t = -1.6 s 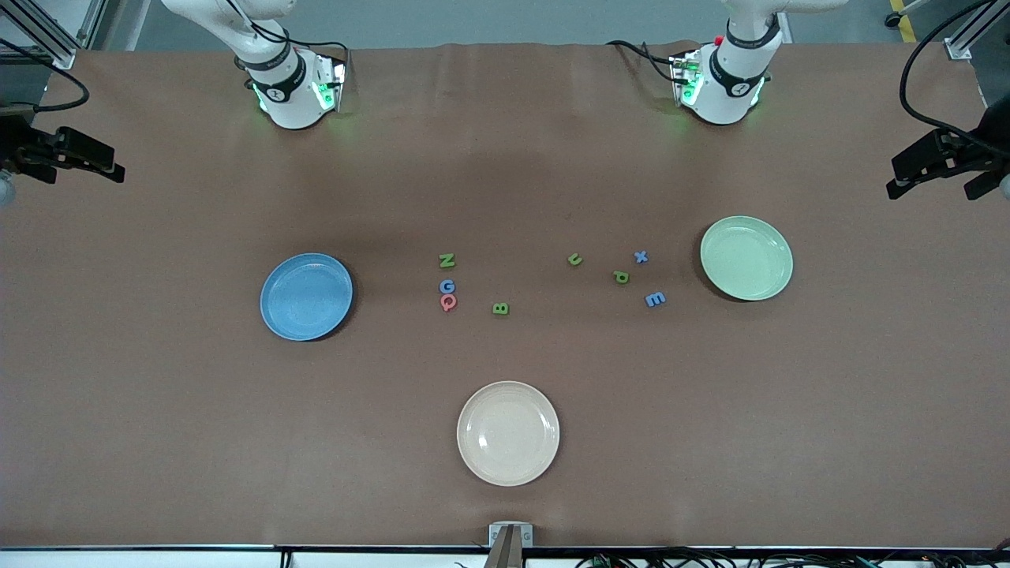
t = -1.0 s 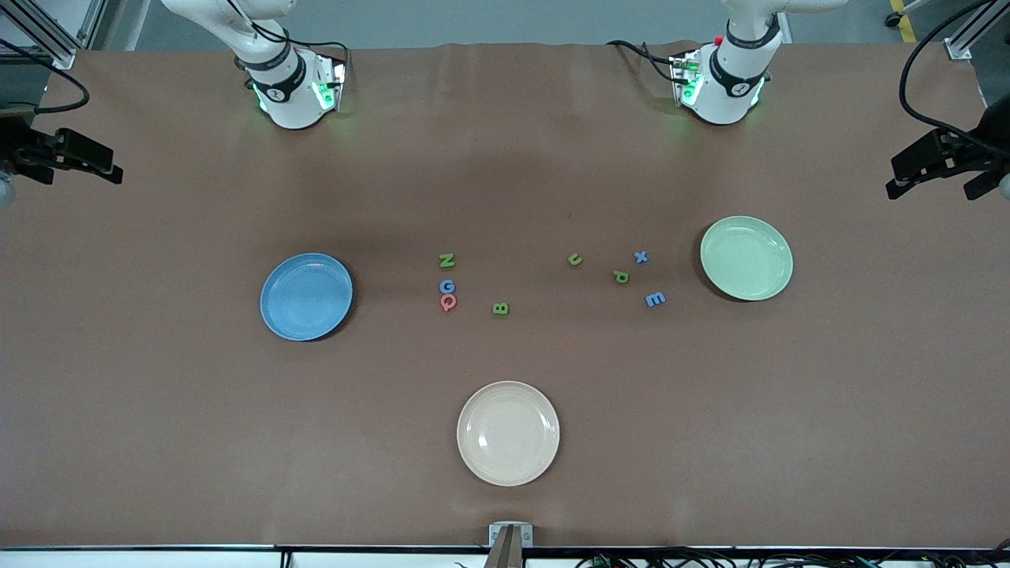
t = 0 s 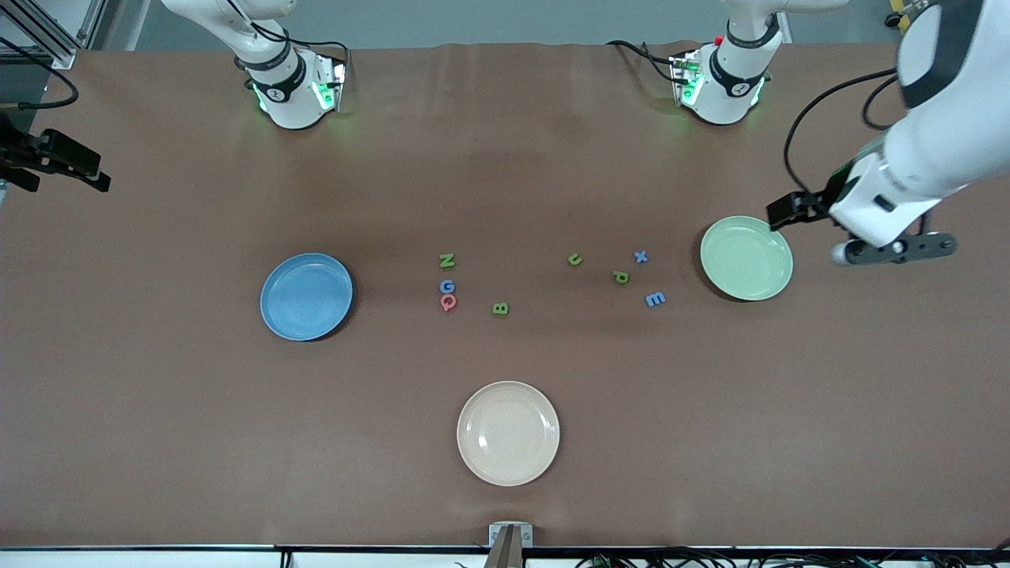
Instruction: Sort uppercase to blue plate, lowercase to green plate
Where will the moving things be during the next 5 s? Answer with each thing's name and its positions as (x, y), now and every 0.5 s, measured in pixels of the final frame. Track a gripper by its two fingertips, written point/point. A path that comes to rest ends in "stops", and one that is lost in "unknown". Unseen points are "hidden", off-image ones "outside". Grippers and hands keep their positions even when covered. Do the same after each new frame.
robot's left gripper: (773, 226)/(831, 221) (680, 267)/(726, 256) (651, 283)/(690, 270) (638, 305)/(675, 291) (634, 313)/(670, 299) (635, 307)/(671, 294) (638, 306)/(667, 295) (641, 305)/(659, 298) (646, 306)/(662, 300) (706, 279)/(725, 277) (739, 258)/(758, 259)
robot's right gripper: (40, 186)/(106, 186) (39, 185)/(104, 185) (31, 196)/(96, 197) (121, 277)/(175, 277) (279, 283)/(324, 298) (372, 282)/(405, 311) (393, 280)/(422, 313) (434, 284)/(449, 322) (470, 288)/(478, 326) (489, 288)/(498, 323) (489, 292)/(496, 323)

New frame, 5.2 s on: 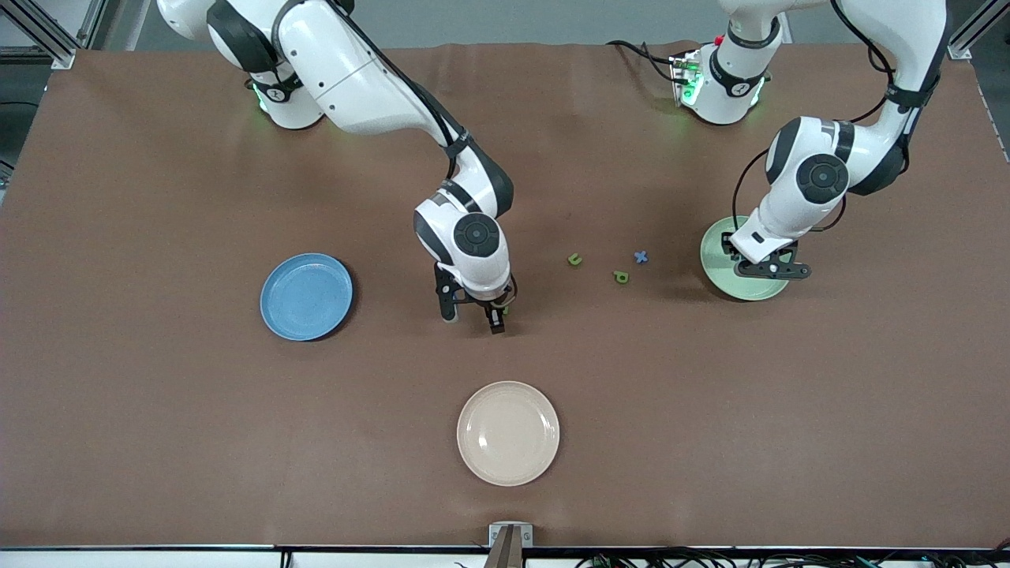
green letter B: (500, 309) hidden hidden hidden (315, 291) (305, 286) hidden (316, 284) stops
robot's left gripper: (733, 257)/(752, 259) (730, 253)/(748, 254) (730, 247)/(747, 248) (728, 243)/(745, 244) (722, 250)/(764, 254) (677, 253)/(719, 251) (627, 254)/(666, 248) (623, 259)/(658, 254) (625, 260)/(654, 256) (629, 261)/(649, 258) (634, 261)/(644, 260)
robot's right gripper: (491, 295)/(497, 325) (496, 310)/(498, 321) (479, 316)/(482, 326) (403, 312)/(409, 322) (291, 289)/(299, 296) (296, 279)/(309, 291) (328, 270)/(352, 301) (398, 260)/(434, 276) (409, 267)/(448, 271) (415, 270)/(453, 271) (425, 255)/(463, 257)

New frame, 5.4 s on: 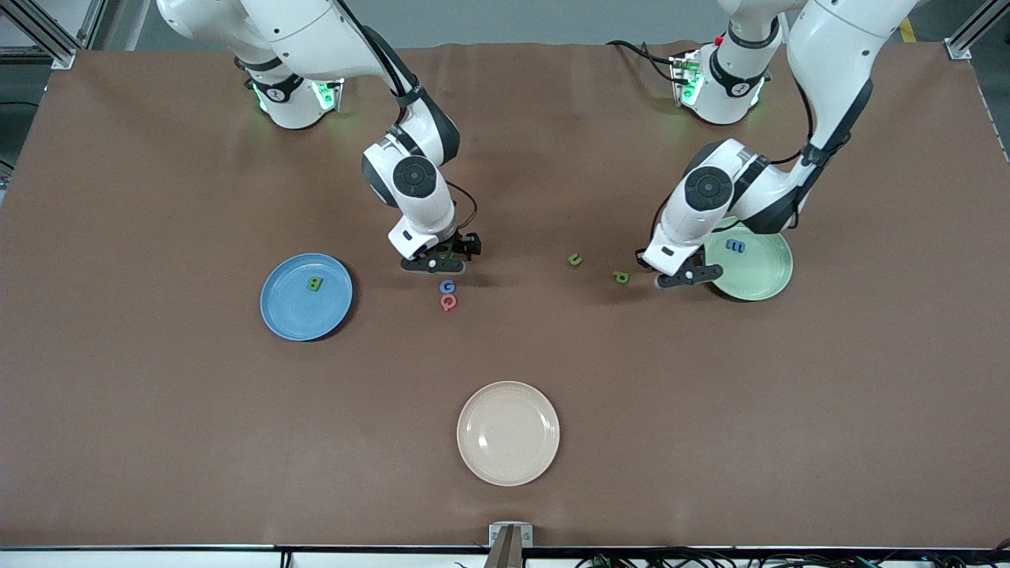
robot's left gripper: (654, 268)/(665, 266) (714, 267)/(725, 267) (755, 262)/(766, 263) (756, 259)/(767, 260) (752, 257)/(766, 259) (733, 258)/(772, 264) (679, 266)/(721, 267) (618, 256)/(659, 258) (609, 264)/(649, 268) (607, 271)/(641, 273) (610, 274)/(638, 276)
robot's right gripper: (431, 256)/(468, 257) (435, 260)/(468, 261) (439, 260)/(454, 261) (366, 262)/(382, 263) (295, 273)/(312, 274) (299, 278)/(314, 279) (277, 284)/(296, 286) (292, 278)/(332, 286) (365, 269)/(403, 283) (418, 282)/(456, 295) (427, 294)/(462, 305)

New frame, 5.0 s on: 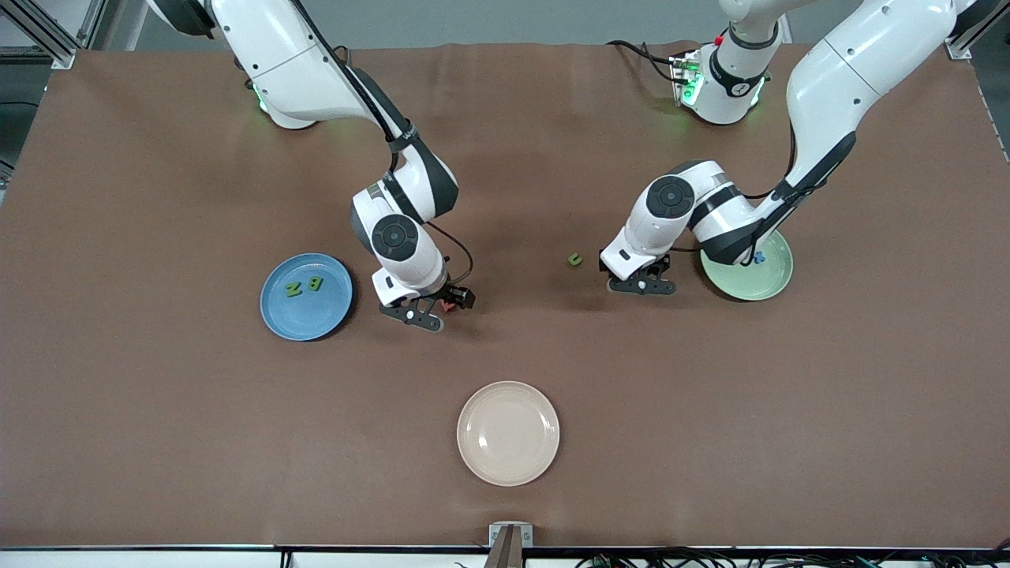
red letter Q: (448, 301) (448, 301) (448, 301) (448, 301) hidden hidden hidden hidden (314, 298) stops
robot's left gripper: (610, 274)/(638, 276) (607, 274)/(634, 276) (607, 276)/(631, 278) (610, 277)/(628, 278) (612, 278)/(626, 278) (631, 288)/(646, 287) (681, 284)/(697, 284) (719, 271)/(735, 272) (735, 271)/(750, 273) stops
robot's right gripper: (427, 293)/(463, 305) (433, 297)/(463, 307) (434, 298)/(462, 306) (438, 301)/(455, 306) (428, 303)/(442, 308) (353, 308)/(369, 311) (308, 299)/(323, 301) (294, 294)/(320, 298) (304, 286)/(344, 294) (383, 272)/(421, 284) (418, 281)/(453, 292)

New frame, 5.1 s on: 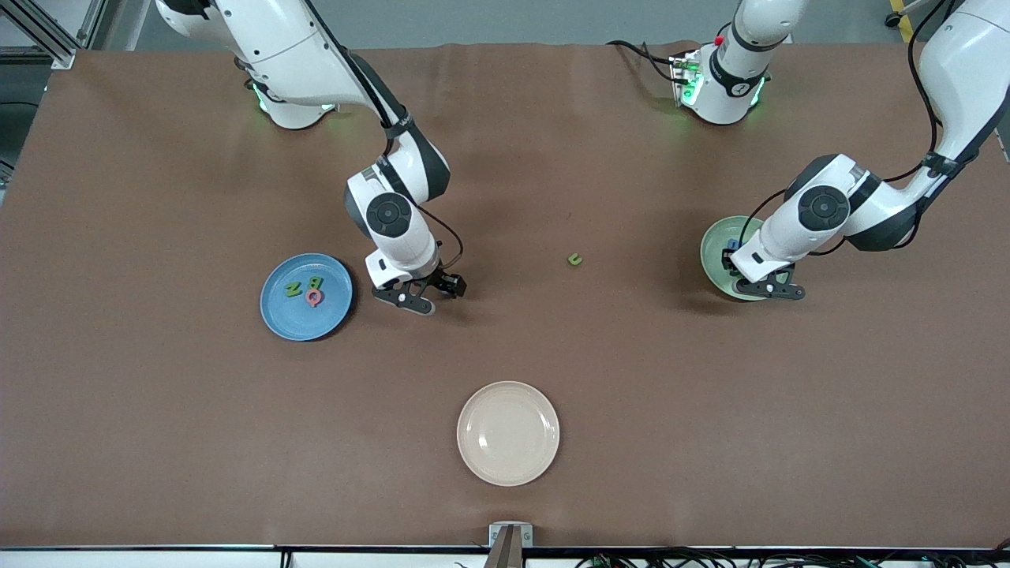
blue letter G: hidden (447, 287) (447, 287) hidden hidden hidden hidden hidden (297, 311) stops
robot's left gripper: (733, 272)/(750, 274) (714, 269)/(754, 276) (656, 262)/(697, 264) (595, 258)/(634, 247) (565, 272)/(598, 253) (557, 268)/(587, 249) (557, 271)/(579, 257) (560, 270)/(572, 263) (561, 270)/(571, 265) (582, 279)/(592, 273) (638, 264)/(650, 260)
robot's right gripper: (419, 282)/(454, 294) (429, 281)/(459, 291) (439, 285)/(453, 289) (418, 286)/(432, 290) (344, 290)/(359, 293) (298, 293)/(314, 295) (264, 298)/(298, 299) (259, 295)/(301, 297) (209, 269)/(258, 269) (125, 245)/(179, 245) (74, 227)/(135, 227)

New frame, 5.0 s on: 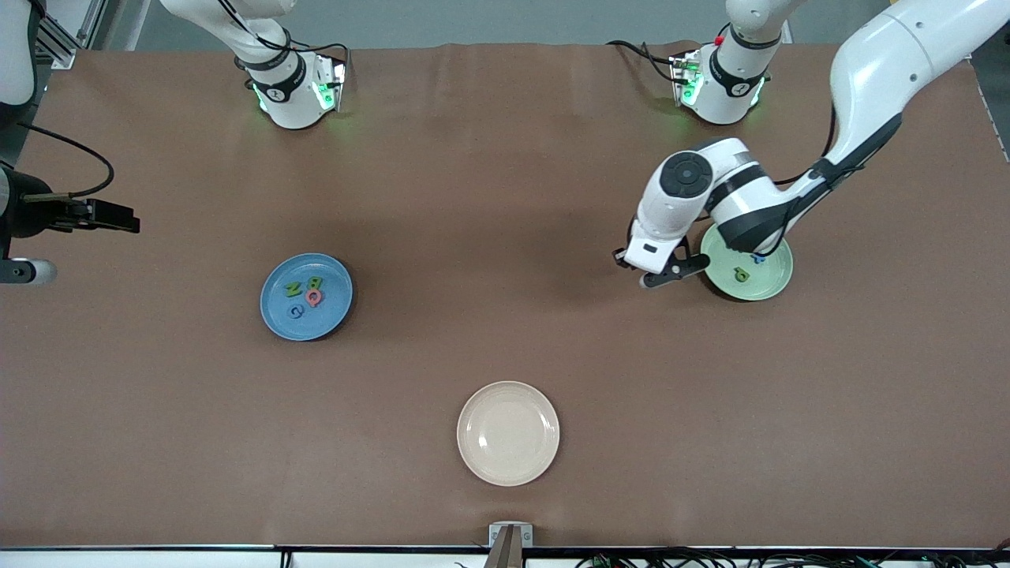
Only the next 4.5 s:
robot's left gripper: (632, 266)/(643, 262) (693, 248)/(705, 246) (730, 243)/(742, 242) (747, 246)/(759, 245) (756, 245)/(769, 244) (755, 246)/(767, 245) (746, 246)/(778, 244) (745, 248)/(785, 246) (749, 258)/(789, 258) (759, 251)/(798, 258)
robot's right gripper: (74, 226)/(136, 226) (79, 232)/(140, 232) (79, 227)/(140, 227) (76, 202)/(139, 200) (70, 176)/(132, 175) (54, 164)/(117, 163) (51, 151)/(114, 150) (41, 153)/(106, 152) (38, 167)/(104, 166) (39, 164)/(105, 163)

